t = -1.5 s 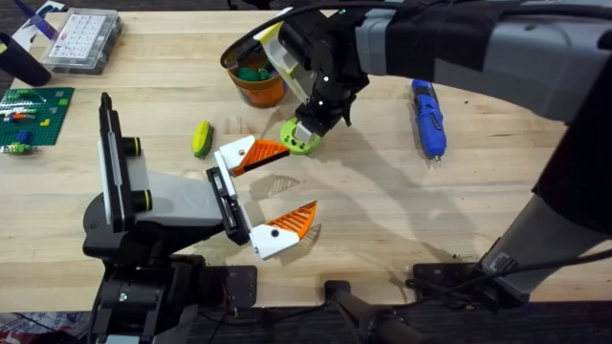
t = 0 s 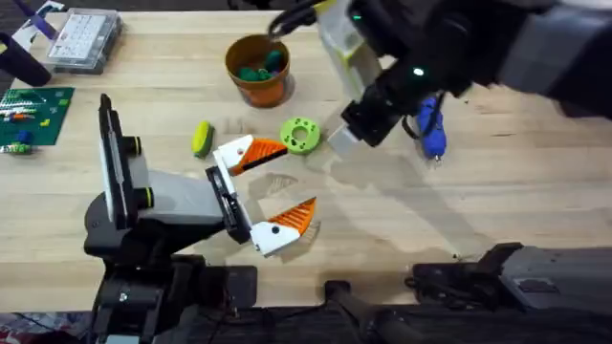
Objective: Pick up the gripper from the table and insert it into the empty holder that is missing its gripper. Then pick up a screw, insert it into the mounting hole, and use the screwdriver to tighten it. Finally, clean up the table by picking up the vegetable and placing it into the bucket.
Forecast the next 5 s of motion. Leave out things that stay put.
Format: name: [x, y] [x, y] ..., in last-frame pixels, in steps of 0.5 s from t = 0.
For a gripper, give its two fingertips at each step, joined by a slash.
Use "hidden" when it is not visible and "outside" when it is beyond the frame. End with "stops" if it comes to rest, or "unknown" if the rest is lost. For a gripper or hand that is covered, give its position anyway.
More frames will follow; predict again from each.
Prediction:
robot's right gripper: [339, 142]/[350, 130] [319, 159]/[329, 147] [303, 153]/[313, 141] [294, 146]/[303, 135] [289, 143]/[298, 132] [282, 151]/[291, 139] [282, 151]/[291, 139] [287, 144]/[287, 144] [287, 144]/[287, 144] [288, 143]/[288, 143] [304, 107]/[304, 107]

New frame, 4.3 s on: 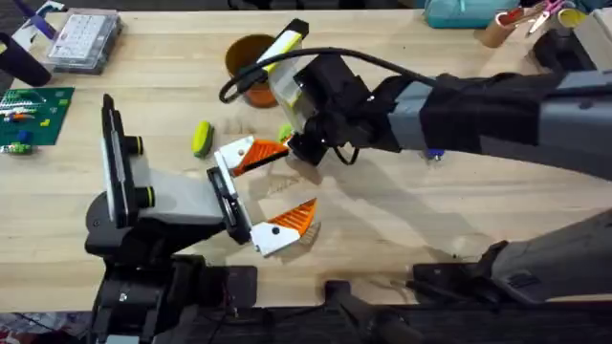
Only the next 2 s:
robot's right gripper: [287, 144]/[287, 144] [295, 123]/[295, 123] [312, 94]/[312, 94] [296, 89]/[296, 89] [261, 123]/[261, 123]

